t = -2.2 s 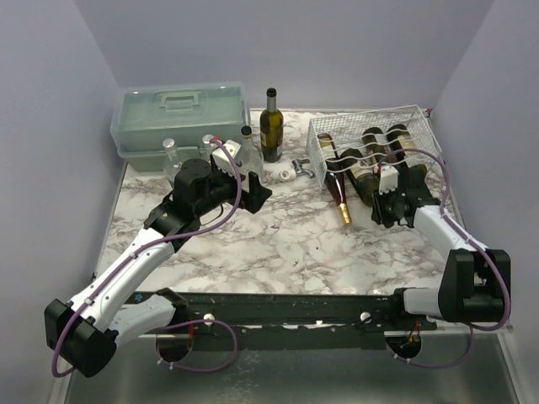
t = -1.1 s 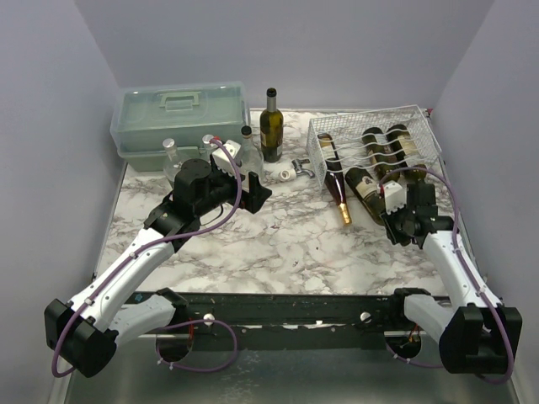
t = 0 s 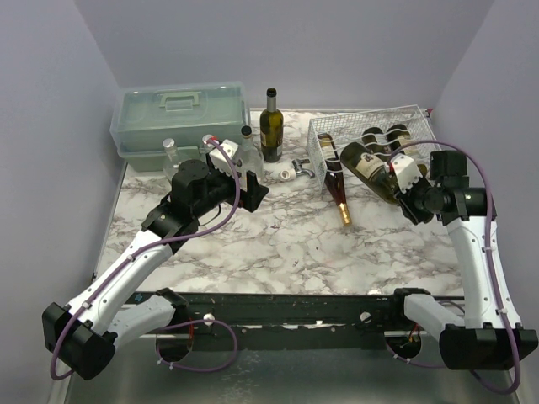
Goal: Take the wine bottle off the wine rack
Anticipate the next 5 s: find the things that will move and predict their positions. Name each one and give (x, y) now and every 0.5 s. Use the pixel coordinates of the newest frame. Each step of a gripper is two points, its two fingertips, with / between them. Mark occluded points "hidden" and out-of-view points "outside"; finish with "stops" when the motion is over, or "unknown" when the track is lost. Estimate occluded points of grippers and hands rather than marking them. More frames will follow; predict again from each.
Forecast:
dark wine bottle with cream label: (373, 173) (364, 181) (355, 188) (335, 204) (303, 222) hidden hidden hidden (294, 226) stops
robot's left gripper: (242, 174)/(268, 188) (239, 173)/(266, 187) (234, 171)/(262, 185) (232, 169)/(260, 184) (225, 167)/(254, 180) (221, 165)/(251, 178) (220, 165)/(250, 178) stops
robot's right gripper: (405, 212)/(412, 206) (412, 187)/(417, 179) (415, 185)/(416, 175) (388, 189)/(385, 180) (329, 203)/(322, 196) (328, 187)/(320, 181) (325, 186)/(316, 182) (317, 196)/(308, 192) (318, 199)/(299, 192) (319, 205)/(286, 194) (311, 217)/(278, 205)

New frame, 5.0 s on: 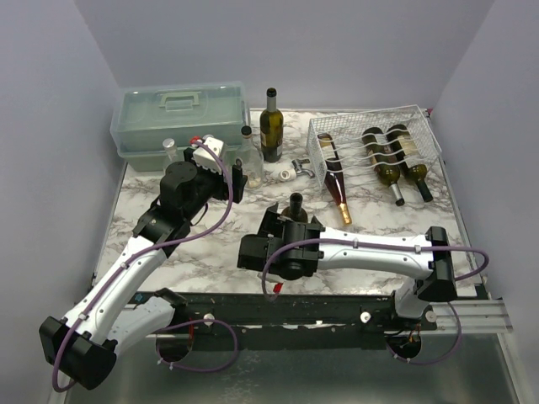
robot's left gripper: (216, 164)/(246, 176) (215, 164)/(246, 176) (211, 163)/(242, 174) (210, 163)/(241, 174) (211, 163)/(242, 175) (227, 168)/(254, 187) (249, 182)/(268, 204) (271, 213)/(292, 240) (286, 200)/(306, 224) (297, 197)/(311, 214) (301, 199)/(308, 207)
robot's right gripper: (311, 218)/(277, 206) (308, 230)/(275, 214) (309, 224)/(286, 196) (299, 182)/(297, 144) (332, 140)/(351, 112) (351, 158)/(375, 141) (357, 189)/(379, 179) (362, 193)/(381, 185) stops

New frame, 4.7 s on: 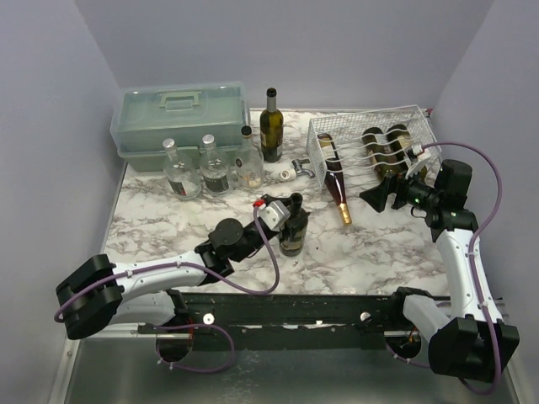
dark wine bottle with cream label: (293, 227) (291, 225) (251, 212) (211, 199) (194, 201) (178, 203) (165, 196) (154, 187) (145, 179) stops
robot's left gripper: (299, 198)/(310, 212) (298, 198)/(305, 205) (245, 172)/(253, 176) (199, 168)/(208, 169) (169, 167)/(179, 165) (151, 171)/(160, 167) (133, 166)/(141, 163) (113, 159)/(122, 155) (116, 148)/(125, 144) (118, 146)/(129, 142) (103, 143)/(129, 131)

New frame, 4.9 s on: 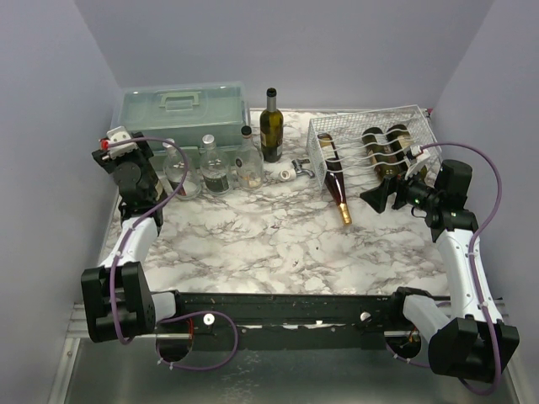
robot's left gripper: (105, 143)/(130, 133) (93, 145)/(125, 129) (95, 159)/(125, 139) (138, 167)/(167, 150) (189, 169)/(221, 160) (224, 169)/(254, 177) (236, 177)/(263, 194) (234, 177)/(260, 195) stops
robot's right gripper: (362, 194)/(381, 183) (362, 194)/(381, 183) (362, 194)/(381, 183) (362, 194)/(381, 183) (362, 195)/(382, 185) (363, 196)/(383, 186) (362, 196)/(383, 187) (371, 194)/(395, 188) (379, 193)/(400, 189) (381, 193)/(399, 190) (380, 191)/(393, 189)

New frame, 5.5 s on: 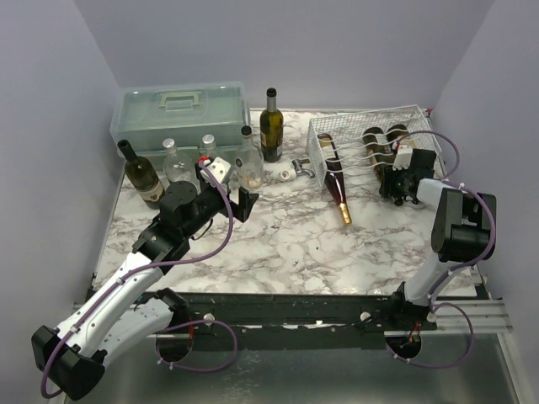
olive wine bottle with brown label: (382, 161) (382, 161) (385, 164) (389, 172) (391, 178) (391, 184) (391, 189) (391, 194) (390, 201) stops
robot's right gripper: (380, 191)/(392, 189) (383, 191)/(391, 190) (387, 195)/(395, 194) (390, 202)/(398, 202) (393, 207)/(401, 207) (395, 214)/(403, 214) (397, 222)/(405, 221) (400, 228)/(408, 226) (403, 236)/(411, 233) (410, 234)/(418, 230) (422, 227)/(428, 220)

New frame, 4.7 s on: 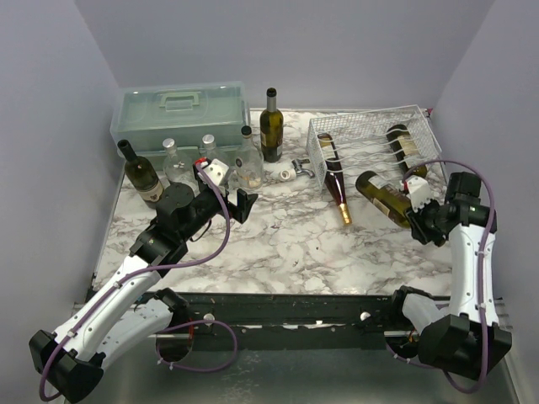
olive wine bottle with brown label: (387, 202) (387, 194) (374, 197) (347, 202) (315, 212) (302, 219) hidden (302, 223) (299, 224) (295, 225) (294, 227)
robot's left gripper: (230, 176)/(258, 194) (230, 176)/(258, 194) (229, 176)/(257, 195) (226, 176)/(254, 193) (218, 175)/(247, 191) (211, 173)/(242, 188) stops
robot's right gripper: (414, 234)/(422, 229) (424, 222)/(430, 214) (427, 216)/(429, 206) (385, 201)/(383, 191) (352, 190)/(347, 181) (335, 188)/(327, 181) (327, 194)/(318, 188) (322, 198)/(313, 193) (320, 201)/(309, 195) (317, 205)/(296, 196) (313, 208)/(290, 199)

